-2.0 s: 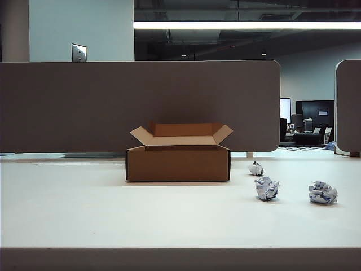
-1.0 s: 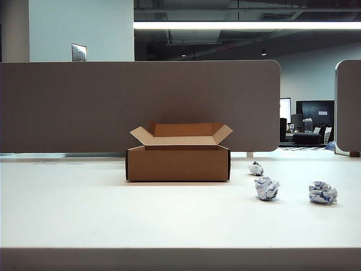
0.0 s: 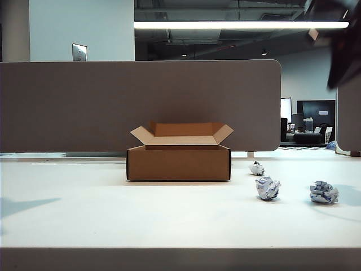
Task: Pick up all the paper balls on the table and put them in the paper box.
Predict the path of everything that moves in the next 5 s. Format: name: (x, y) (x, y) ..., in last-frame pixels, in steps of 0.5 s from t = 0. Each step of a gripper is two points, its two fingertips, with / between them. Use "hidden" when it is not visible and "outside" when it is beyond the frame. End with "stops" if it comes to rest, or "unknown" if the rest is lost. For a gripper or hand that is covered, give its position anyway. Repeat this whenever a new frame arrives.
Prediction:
crumpled paper ball: (323, 193) (323, 193) (323, 193) (326, 193) (297, 158) (205, 93) hidden hidden hidden hidden hidden
robot's right gripper: (332, 83)/(333, 83) (312, 167)/(350, 165) (314, 178)/(353, 179) (314, 194)/(343, 195) (287, 156)/(298, 158) (198, 92)/(205, 95) (199, 114)/(217, 116) (236, 136)/(255, 136) (240, 158)/(260, 158) (246, 165)/(266, 164) (252, 168)/(268, 168)

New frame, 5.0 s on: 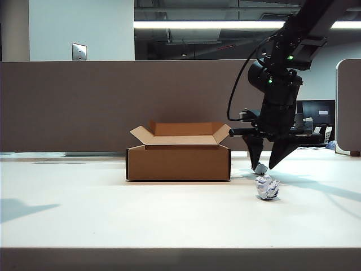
crumpled paper ball: (259, 168) (257, 168) (256, 168) (257, 168) (257, 168) (257, 168) (256, 168) (252, 162) (220, 108) hidden hidden
robot's left gripper: outside outside (60, 0)/outside outside outside outside (58, 3)/(58, 2) (56, 6)/(56, 6) (56, 6)/(56, 6) (55, 7)/(56, 7) (53, 11)/(53, 11)
robot's right gripper: (253, 169)/(269, 168) (252, 170)/(261, 170) (255, 169)/(261, 169) (253, 132)/(261, 132) (251, 129)/(270, 129) (252, 162)/(271, 163) (253, 162)/(269, 165) (254, 167)/(260, 168) (240, 115)/(244, 116) (184, 111)/(199, 117) (226, 101)/(246, 104)

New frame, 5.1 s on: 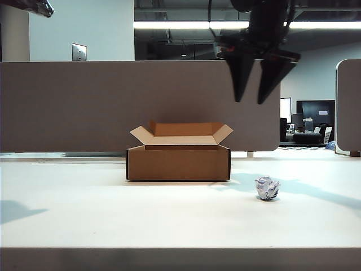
crumpled paper ball: (267, 189) (267, 189) (267, 189) (267, 189) (267, 189) (267, 189) (260, 187) (257, 187) (256, 187) (257, 187) (234, 139)
robot's left gripper: (51, 14)/(51, 14) (45, 8)/(45, 8) outside (33, 14)/(33, 14) (27, 21)/(27, 20) stops
robot's right gripper: (236, 101)/(257, 104) (282, 113)/(304, 115) (257, 25)/(288, 34) (254, 121)/(300, 129) (244, 174)/(290, 177) (250, 188)/(287, 190) (257, 190)/(273, 191) (253, 183)/(267, 184) (241, 172)/(265, 174) (240, 184)/(266, 186) (247, 188)/(260, 189)

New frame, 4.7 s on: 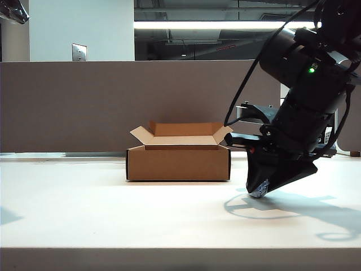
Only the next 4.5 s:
crumpled paper ball: (258, 187) (217, 104) (190, 115) hidden hidden hidden hidden hidden hidden hidden
robot's left gripper: (26, 22)/(26, 22) (26, 22)/(26, 22) (24, 24)/(25, 24) (18, 30)/(18, 30) outside outside outside outside outside outside
robot's right gripper: (247, 191)/(263, 192) (215, 115)/(227, 117) (181, 95)/(199, 99) (184, 71)/(210, 78) outside outside outside outside outside outside

